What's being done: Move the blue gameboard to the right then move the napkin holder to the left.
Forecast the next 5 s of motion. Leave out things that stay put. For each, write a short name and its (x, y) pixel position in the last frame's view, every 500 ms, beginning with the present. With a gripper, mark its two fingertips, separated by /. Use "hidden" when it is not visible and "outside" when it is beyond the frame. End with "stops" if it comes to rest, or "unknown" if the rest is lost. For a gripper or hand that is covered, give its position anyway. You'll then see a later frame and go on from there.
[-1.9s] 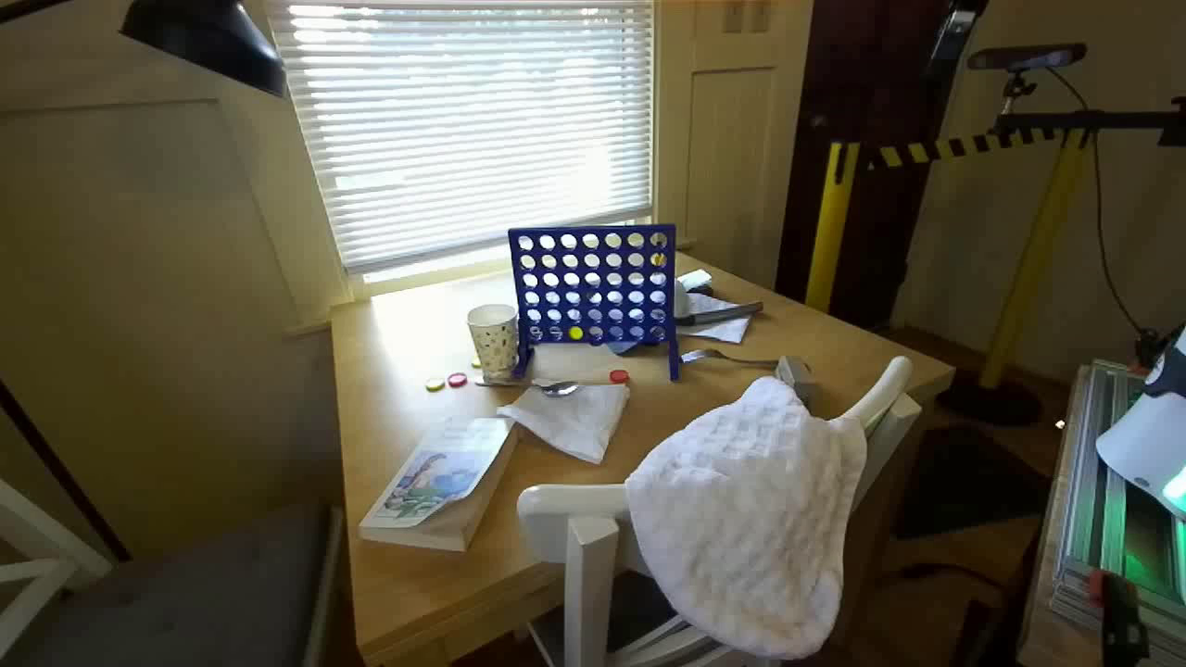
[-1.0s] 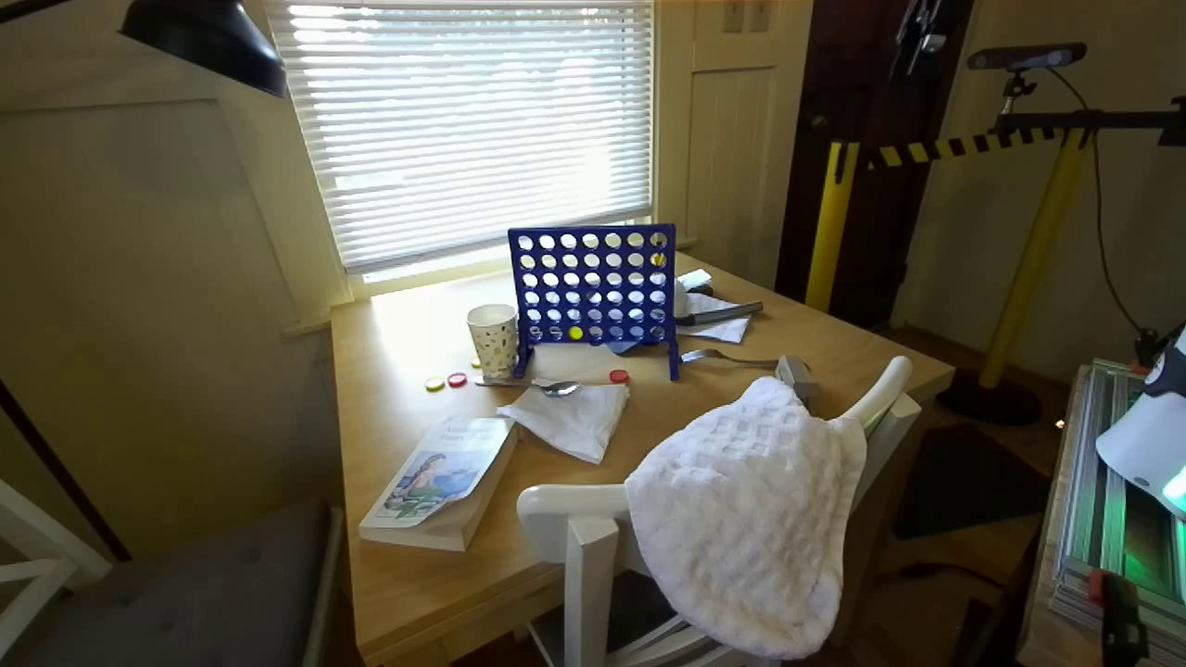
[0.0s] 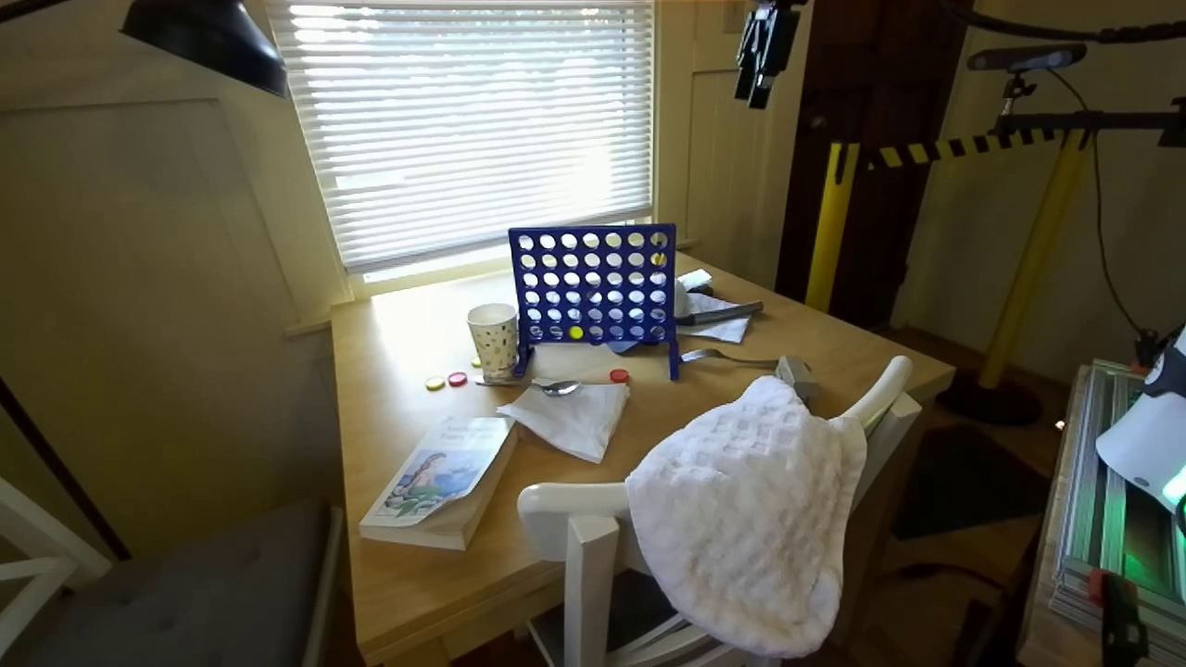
blue gameboard: (593, 291) (593, 291) (593, 291) (593, 291) (593, 291) (593, 291) (592, 288) (591, 280) (586, 238) (585, 217) (588, 208)
gripper: (742, 98)/(755, 108) (701, 152)/(692, 161) (652, 211)/(645, 221) (628, 211)/(619, 224) (622, 228)/(618, 243) (604, 232)/(605, 249) (596, 242)/(597, 249) (596, 239)/(595, 242) (593, 190)/(590, 192) (608, 172)/(604, 174) (612, 156)/(606, 156)

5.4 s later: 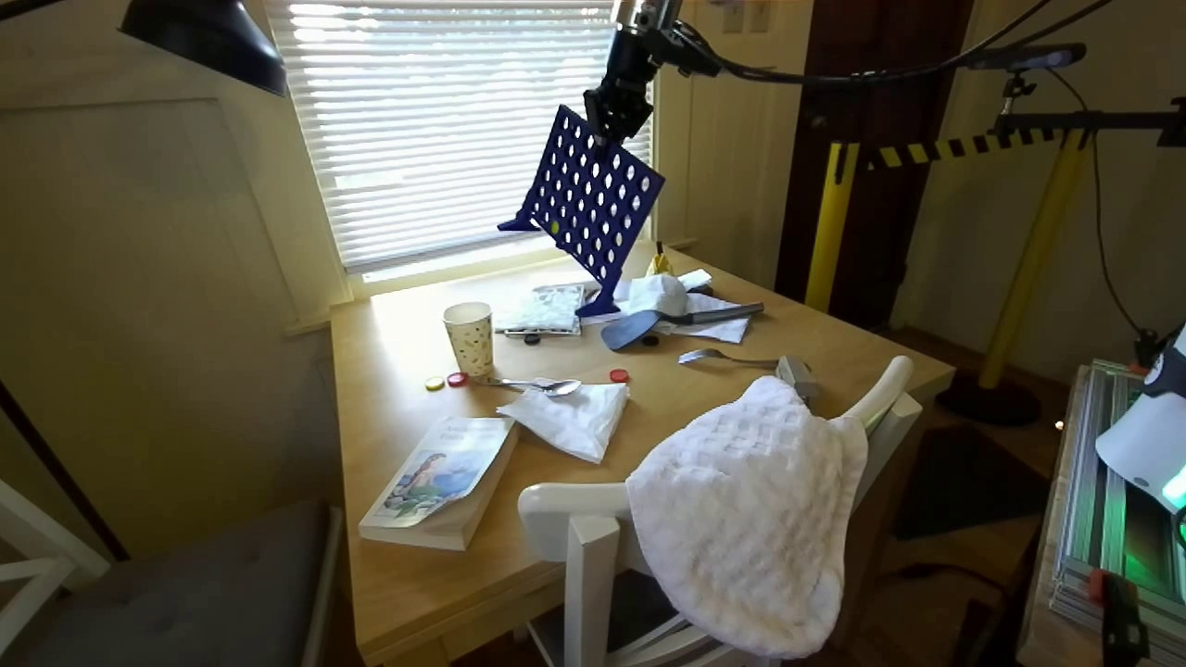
blue gameboard: (589, 200) (596, 201) (608, 215) (607, 228) (605, 240) (604, 254) (628, 268) (658, 265) (653, 263) (644, 264) (637, 266)
gray spatula: (673, 322) (673, 322) (673, 322) (673, 322) (673, 322) (673, 322) (683, 320) (700, 317) stops
crumpled white napkin: (652, 296) (652, 296) (652, 296) (652, 296) (652, 296) (652, 296) (659, 298) (674, 300) stops
yellow banana: (658, 265) (658, 265) (658, 265) (658, 265) (658, 265) (658, 265) (671, 267) (700, 273) (715, 276) stops
gripper: (608, 161)/(601, 160) (621, 150)/(613, 148) (634, 169)/(626, 166) (650, 187)/(642, 185) (644, 195)/(636, 193) (630, 204)/(623, 200) (646, 219)/(638, 216) (694, 210)/(686, 210) (661, 196)/(652, 195) (654, 203)/(646, 202) (651, 210)/(642, 210)

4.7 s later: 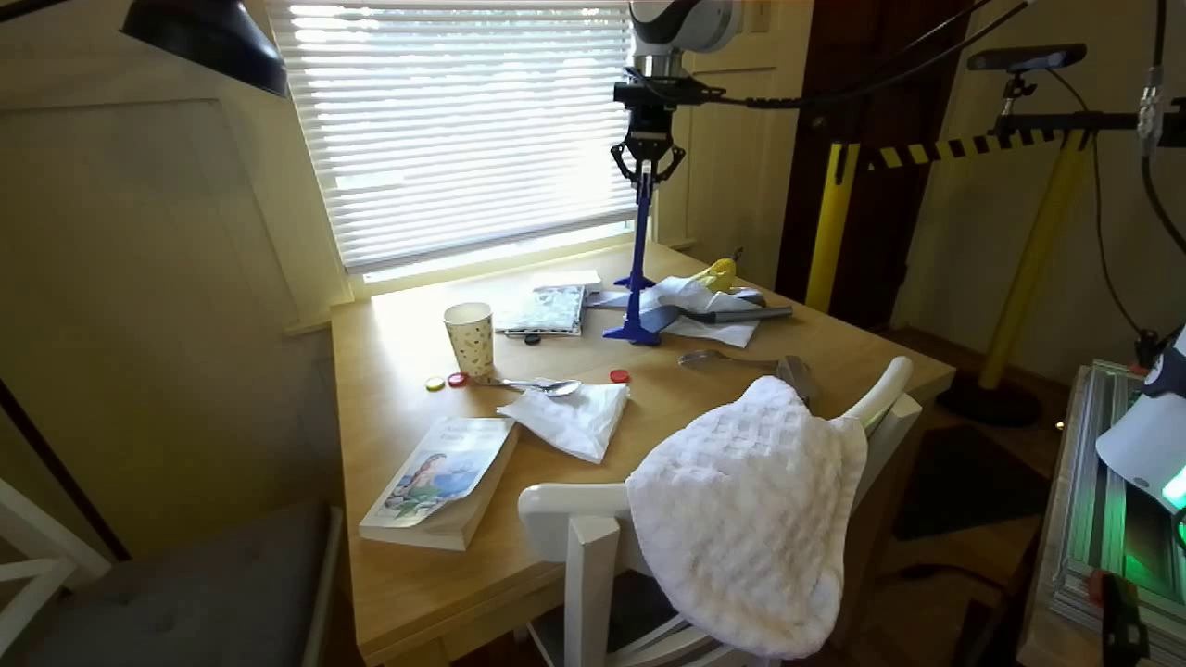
gripper: (650, 204)/(642, 203) (644, 212)/(635, 212) (649, 214)/(633, 215) (654, 201)/(615, 203) (628, 182)/(581, 180) (622, 184)/(576, 182) (605, 224)/(566, 228) (609, 244)/(578, 255) (607, 245)/(584, 269) (588, 239)/(575, 278) (578, 230)/(563, 269)

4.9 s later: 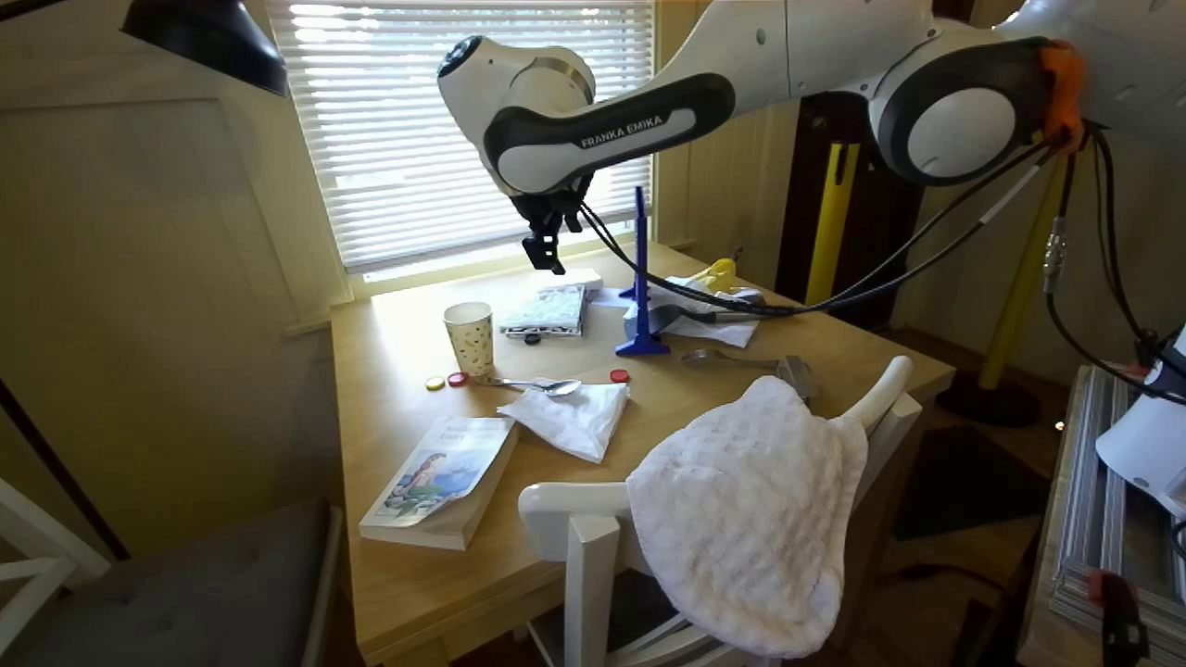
gripper: (578, 230)/(562, 269) (572, 237)/(561, 278) (577, 250)/(571, 291) (588, 254)/(582, 296) (582, 266)/(577, 308) (583, 269)/(577, 311) (567, 273)/(562, 314) (566, 274)/(561, 315) (564, 278)/(559, 319) (568, 283)/(566, 323) (564, 286)/(564, 309)

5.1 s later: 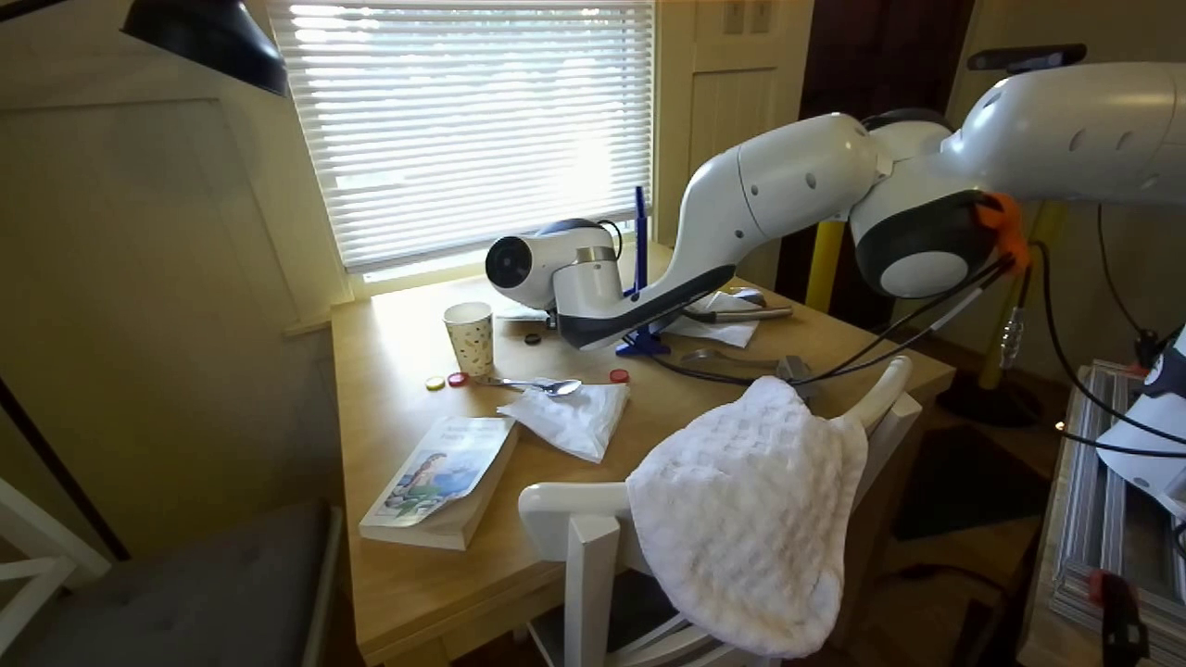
metal napkin holder with napkins: (545, 302) (543, 285) (538, 267) (529, 258) (528, 256) (540, 262) (532, 275) (514, 291) (518, 304) (518, 312) (524, 322)
dotted paper cup: (471, 339) (471, 339) (471, 339) (471, 339) (471, 339) (471, 339) (471, 339) (471, 339) (471, 339) (456, 342) (393, 354)
gripper: (564, 288)/(564, 307) (571, 285)/(571, 289) (561, 270)/(561, 271) (553, 256)/(552, 257) (554, 253)/(553, 254) (564, 266)/(564, 267) (554, 285)/(552, 286) (524, 312)/(523, 313) (528, 320)/(526, 321) (521, 323)/(518, 324) (524, 322)/(503, 328)

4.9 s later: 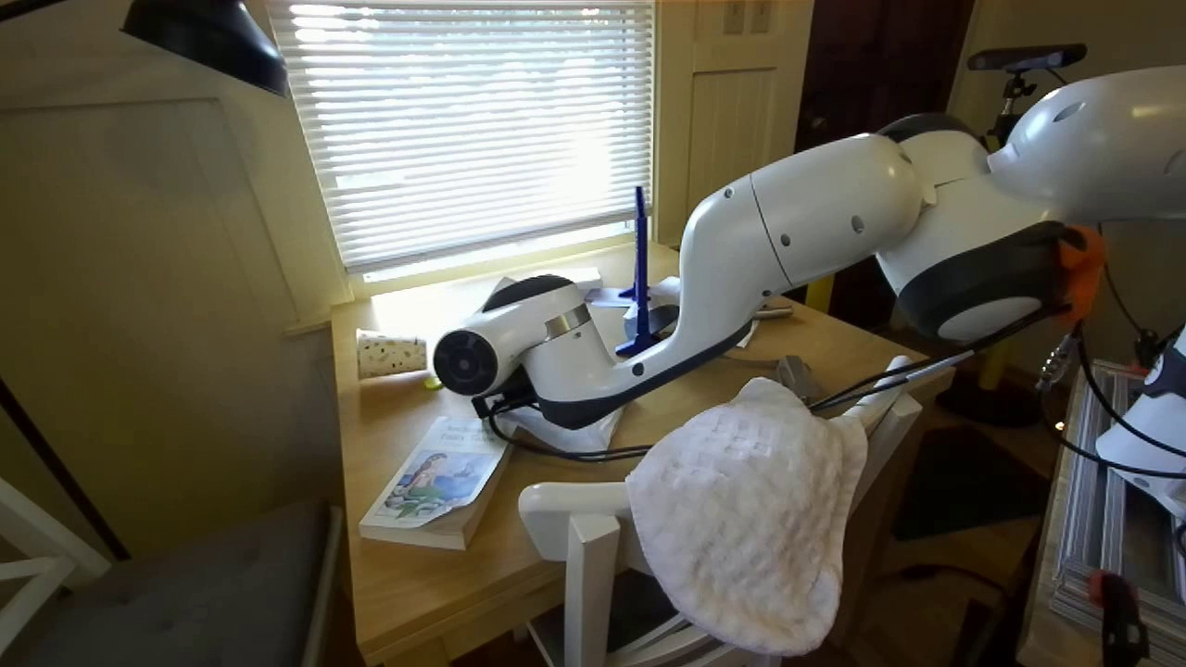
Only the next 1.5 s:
gripper: (525, 322)/(503, 328) (512, 322)/(510, 323) (541, 329)/(531, 333) (560, 316)/(531, 338)

